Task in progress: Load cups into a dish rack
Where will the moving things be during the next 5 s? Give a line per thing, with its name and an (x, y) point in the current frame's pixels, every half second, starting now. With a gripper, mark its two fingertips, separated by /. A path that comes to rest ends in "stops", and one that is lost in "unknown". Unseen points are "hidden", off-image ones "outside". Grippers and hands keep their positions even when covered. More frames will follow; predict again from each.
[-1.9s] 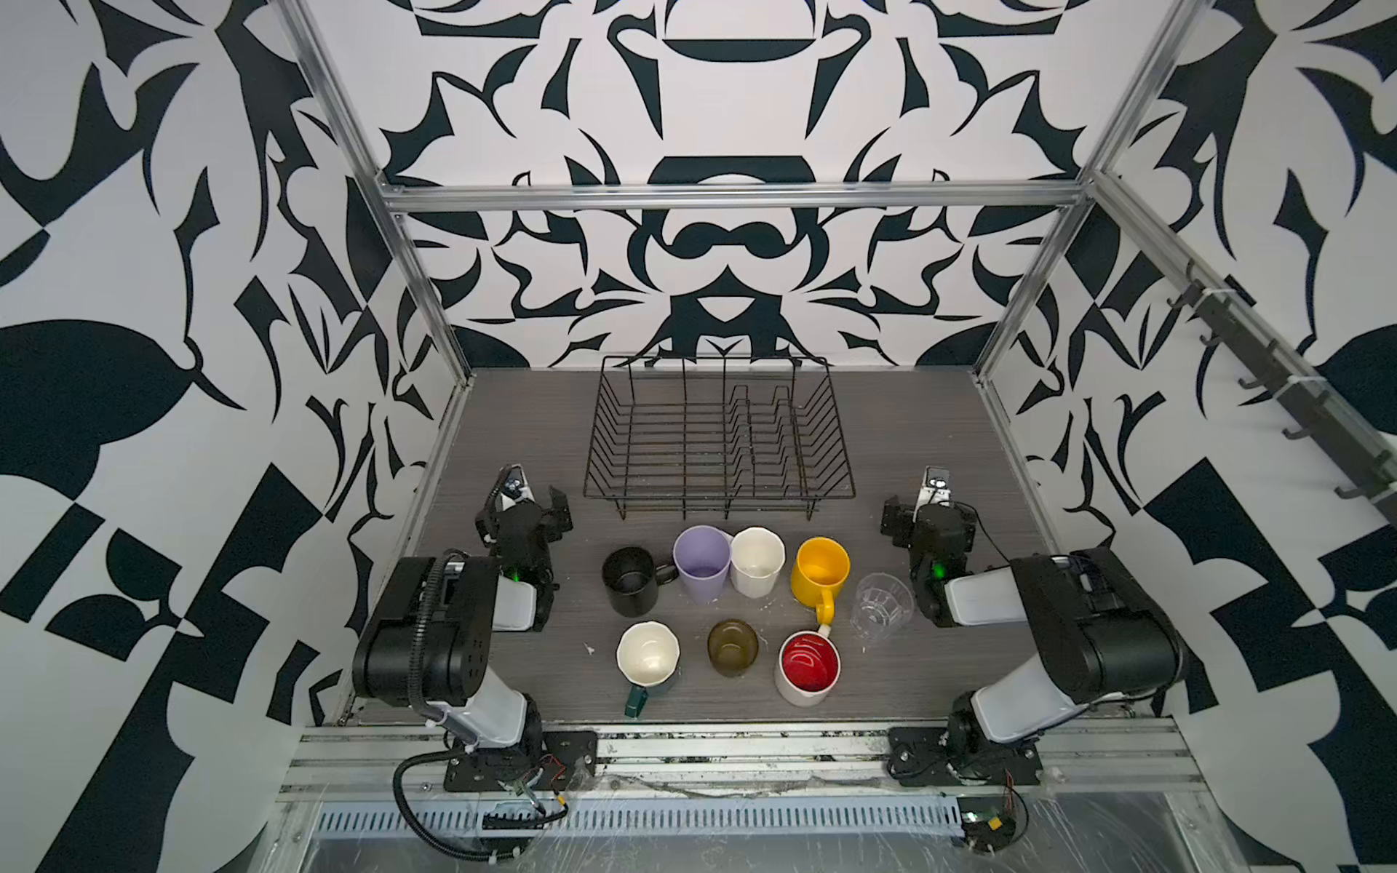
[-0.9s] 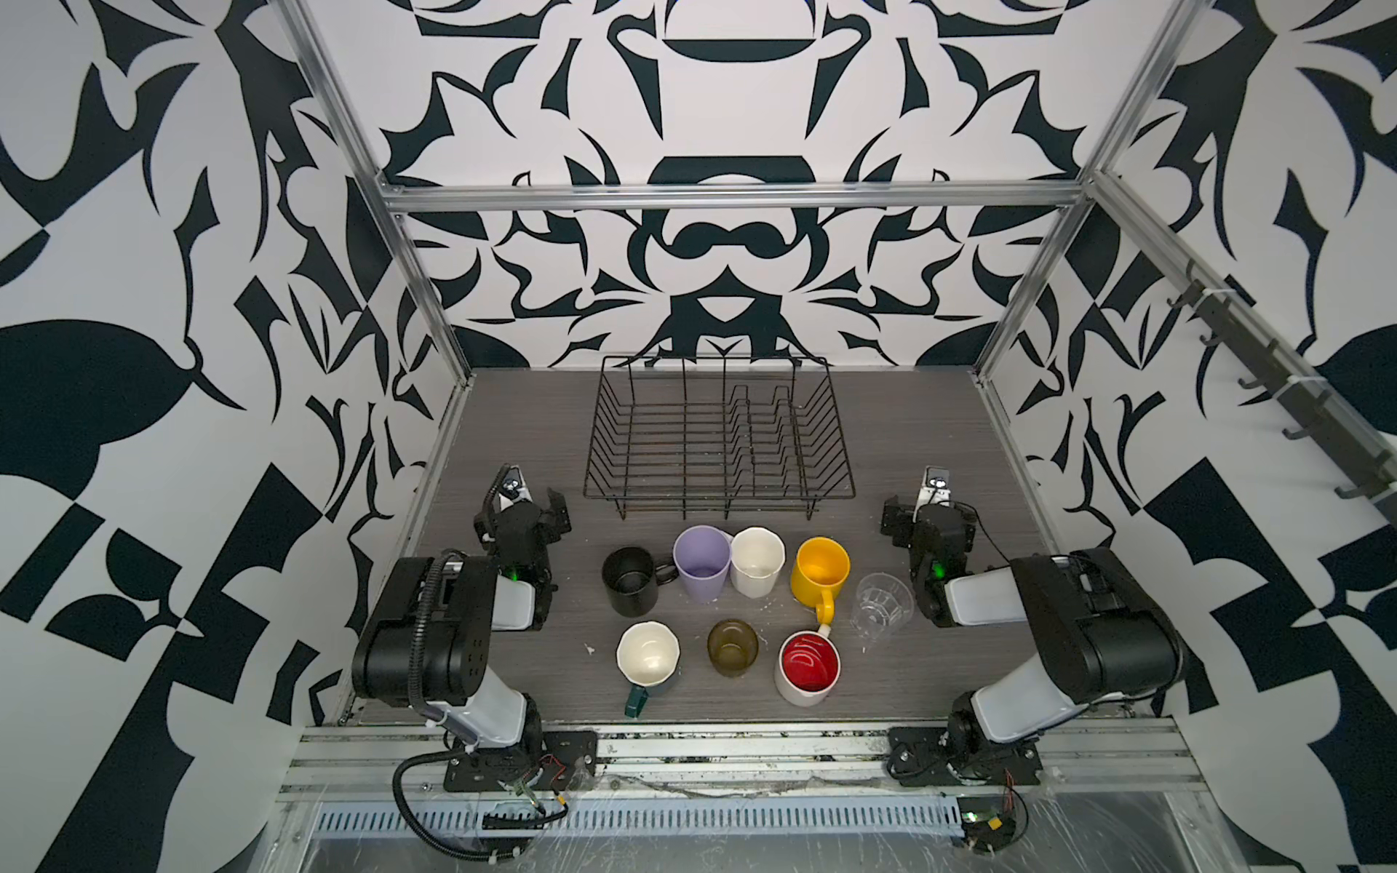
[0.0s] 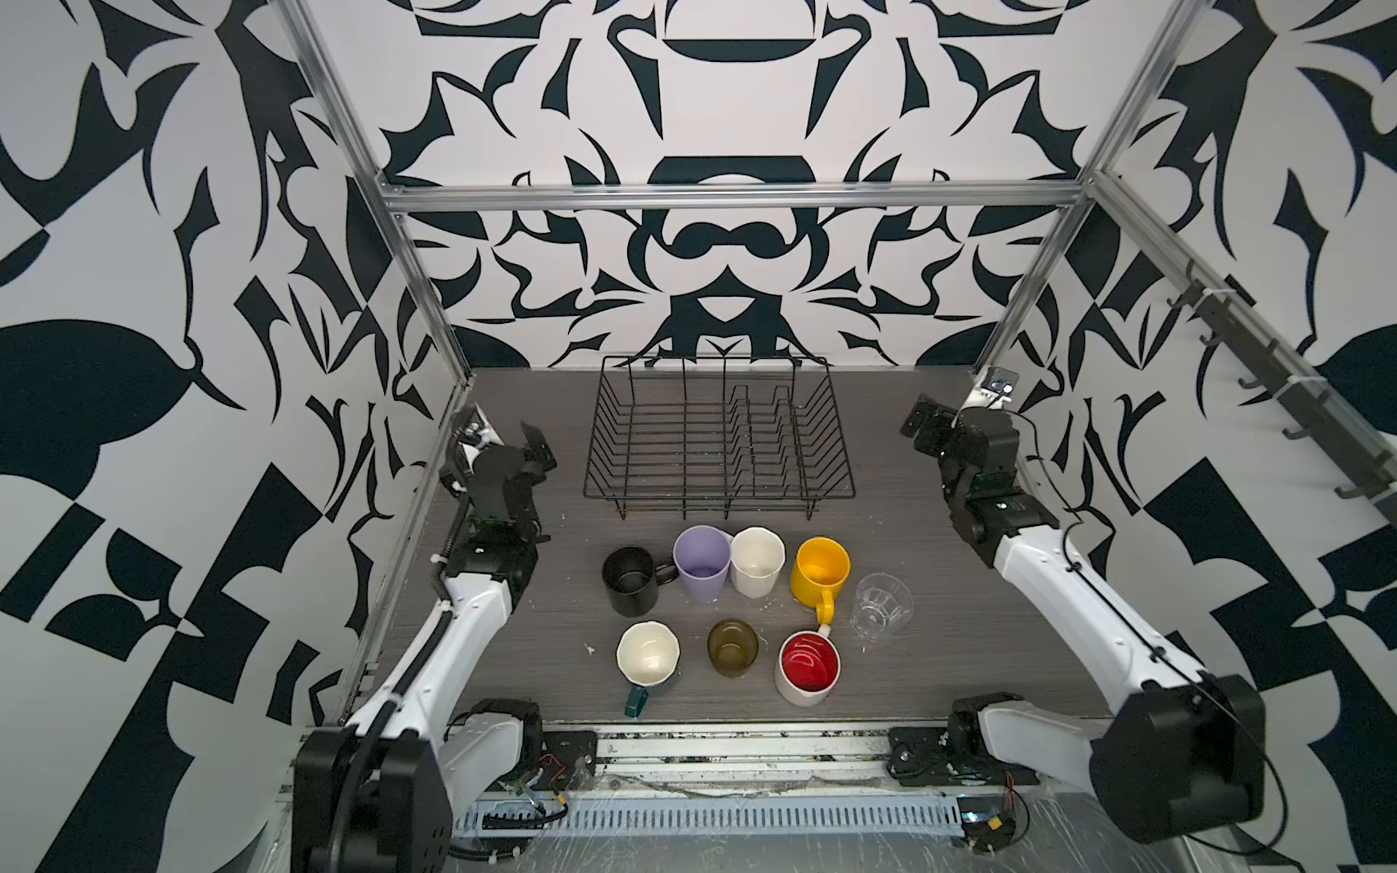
black mug: (633, 581) (633, 581) (633, 581) (633, 581) (633, 581) (632, 578) (623, 572) (596, 555) (577, 517) (626, 428) (679, 402)
robot's left gripper: (464, 453)/(523, 427) (514, 523)/(553, 500) (546, 596)/(576, 567) (574, 591)/(603, 565) (586, 588)/(615, 567) (598, 582)/(618, 569) (599, 580)/(602, 578) (572, 597)/(576, 594) (534, 544)/(538, 541) (603, 446)/(606, 444) (667, 421)/(668, 418)
robot's right gripper: (923, 398)/(981, 419) (909, 445)/(957, 458) (889, 452)/(937, 463) (888, 454)/(935, 464) (887, 458)/(934, 468) (884, 462)/(930, 472) (882, 467)/(928, 477) (877, 467)/(922, 476) (869, 465)/(914, 473) (844, 434)/(870, 430) (795, 447)/(812, 422)

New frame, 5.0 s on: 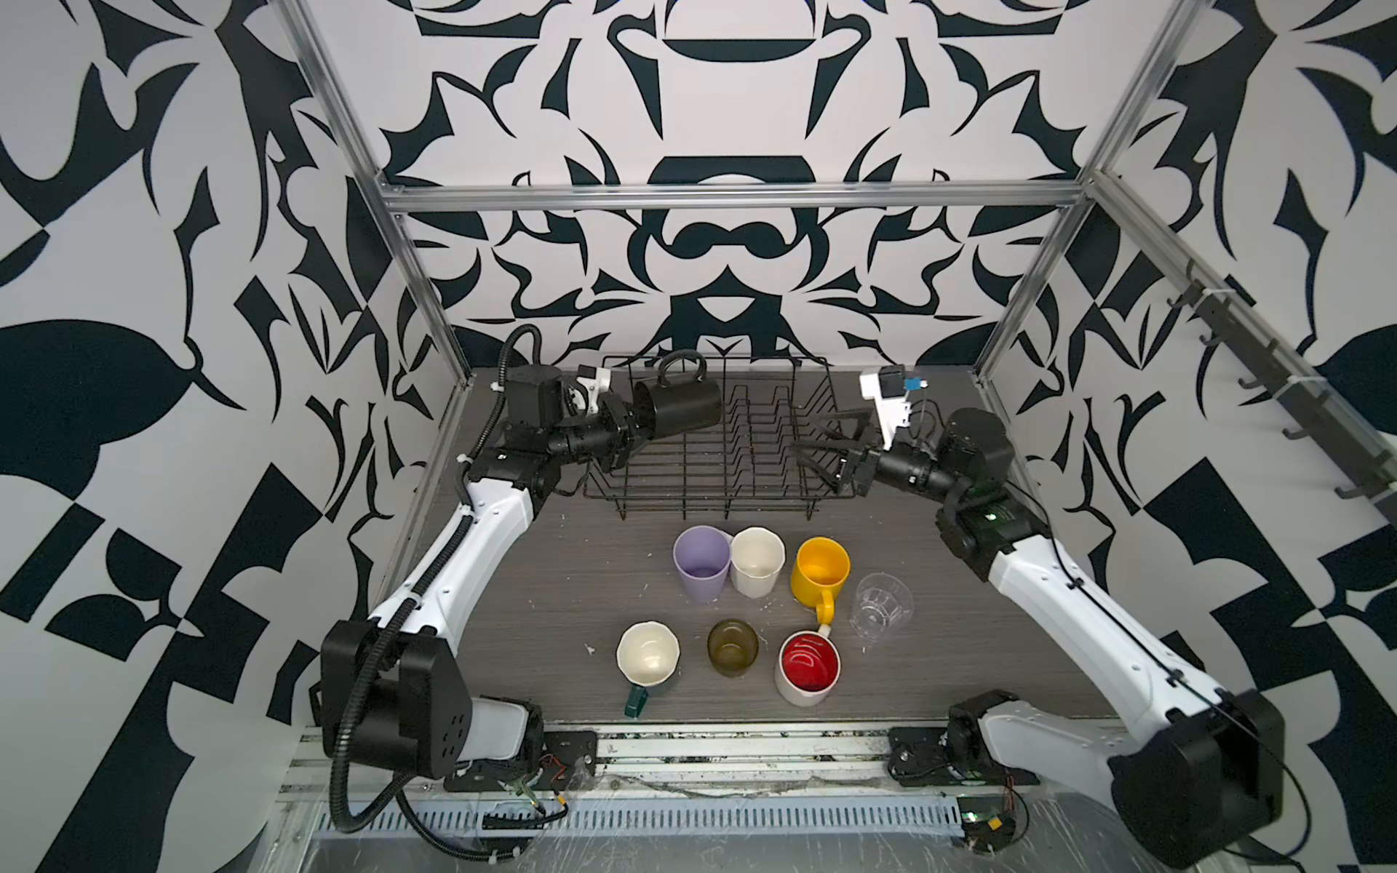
black mug: (679, 402) (712, 419) (731, 431) (740, 428) (742, 427) (740, 424) (738, 422) (738, 421) (757, 406) (800, 389) (816, 391)
robot's left gripper: (667, 421)/(668, 418) (704, 438)/(704, 435) (728, 455)/(729, 452) (750, 450)/(749, 447) (750, 448)/(749, 445) (748, 448)/(748, 445) (746, 447)/(745, 443) (742, 450)/(739, 430) (729, 453)/(724, 419) (653, 435)/(683, 412) (541, 431)/(601, 421)
robot's right gripper: (795, 448)/(812, 422) (764, 445)/(778, 409) (759, 454)/(770, 410) (754, 459)/(763, 415) (750, 451)/(758, 410) (740, 445)/(746, 409) (737, 441)/(744, 407) (734, 436)/(745, 408) (748, 416)/(769, 394) (788, 389)/(828, 377) (795, 389)/(841, 384)

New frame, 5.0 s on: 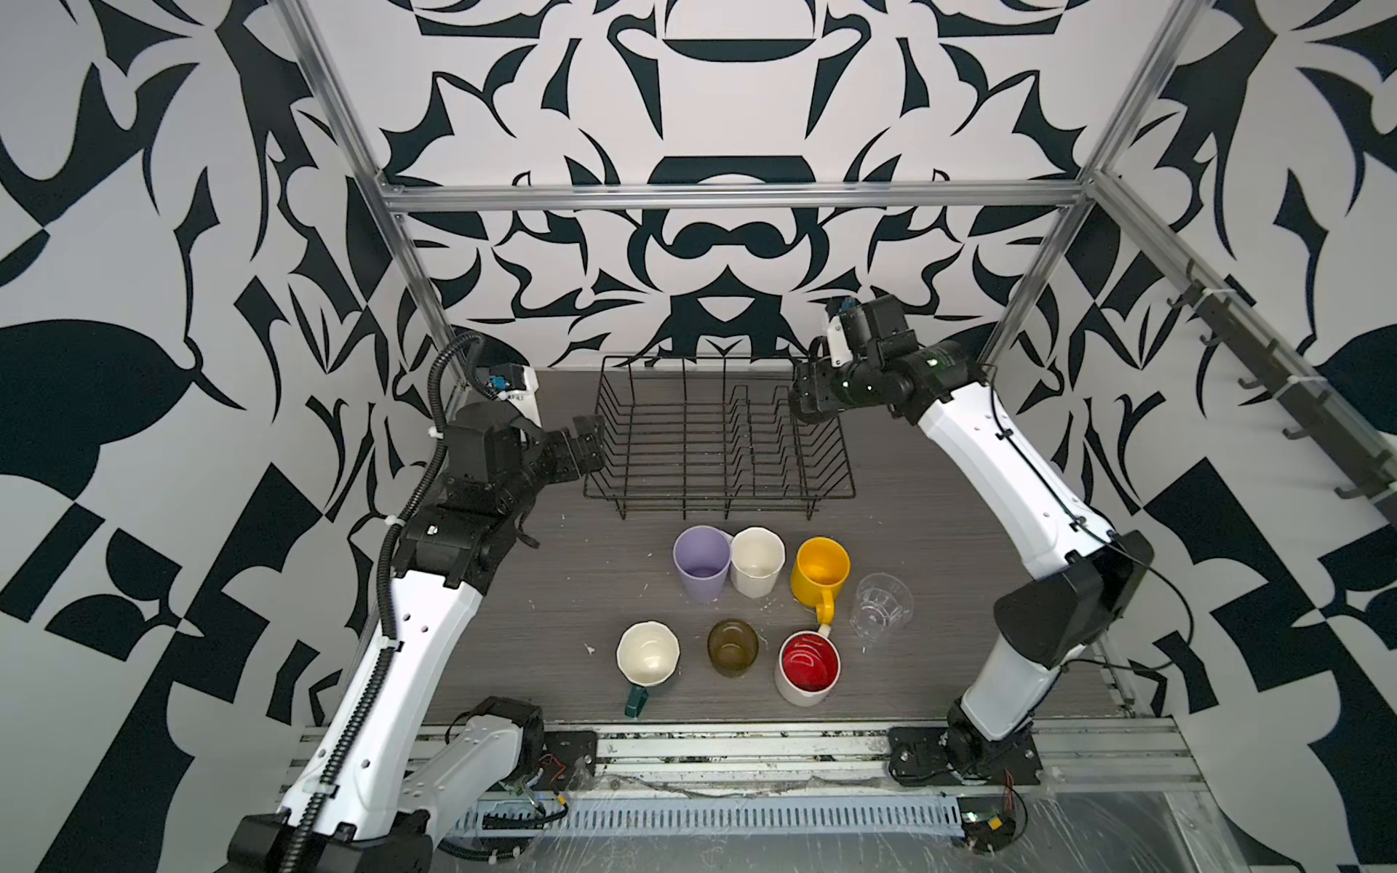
black mug: (816, 391) (806, 397) (800, 401) (795, 404) (790, 406) stops
robot's left gripper: (541, 431)/(601, 421) (513, 434)/(580, 431) (500, 446)/(568, 443) (501, 446)/(569, 443) (505, 449)/(572, 446) stops
robot's right gripper: (795, 389)/(841, 384) (784, 388)/(829, 385) (772, 388)/(815, 385) (774, 393)/(815, 392) (772, 395)/(812, 395) (767, 397)/(806, 397) (769, 397)/(809, 398) (775, 398)/(815, 404) (770, 397)/(810, 400) (765, 407)/(803, 397) (765, 412)/(799, 396)

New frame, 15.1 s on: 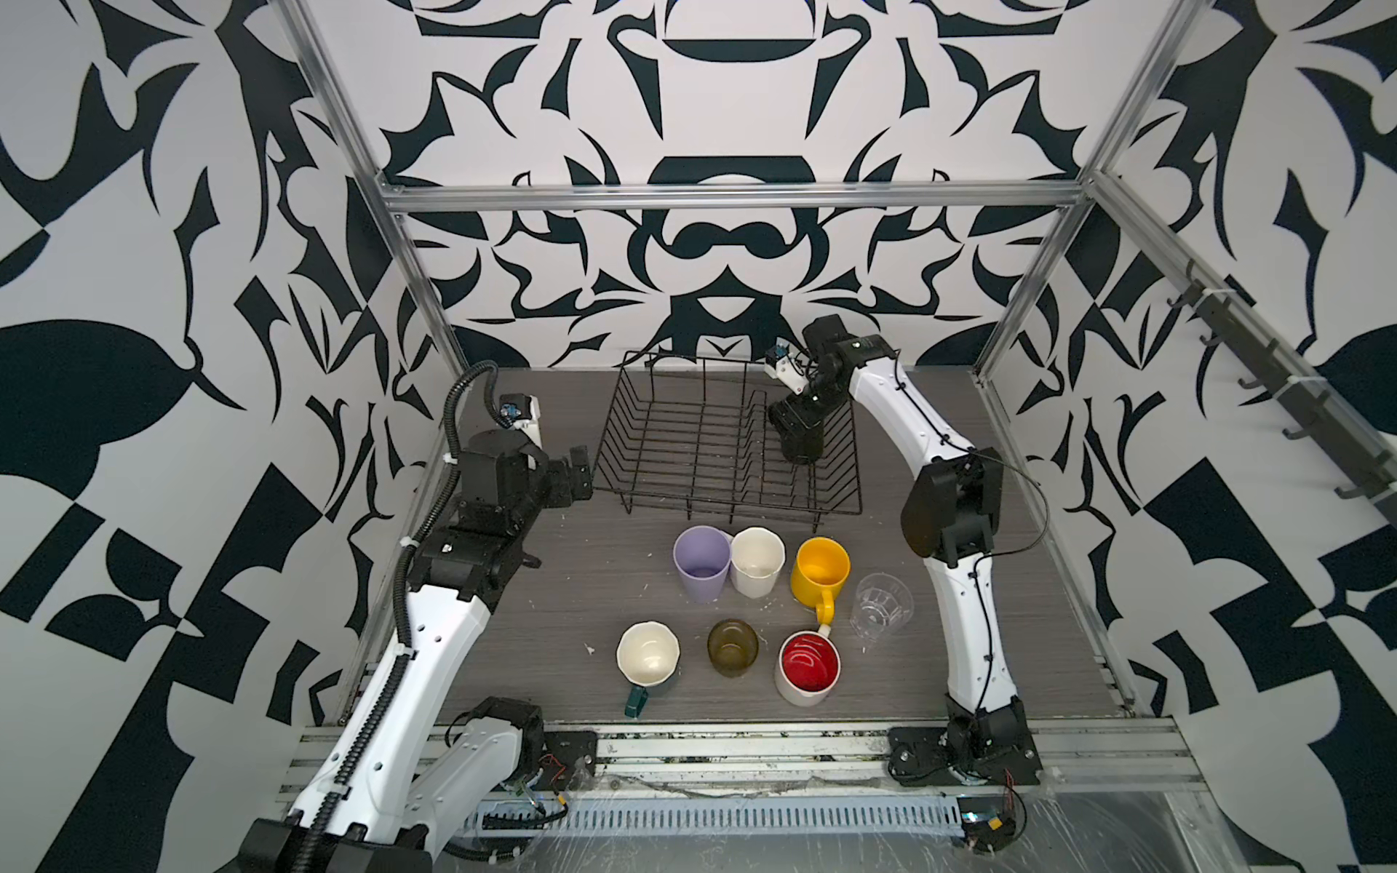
robot's left gripper: (519, 453)/(583, 450) (518, 453)/(582, 450) (518, 454)/(582, 450) (518, 454)/(582, 450) (519, 454)/(583, 450) (518, 453)/(582, 450) (518, 453)/(582, 450) (519, 454)/(582, 450) (520, 478)/(580, 472) (562, 576)/(609, 559) (587, 626)/(635, 612)
robot's right gripper: (781, 428)/(808, 407) (782, 431)/(810, 410) (782, 421)/(817, 396) (825, 391)/(859, 384) (848, 436)/(870, 435) (848, 446)/(855, 446) (839, 428)/(843, 428) (828, 418)/(863, 417) (840, 389)/(893, 389) (843, 419)/(893, 424) (842, 433)/(891, 438)

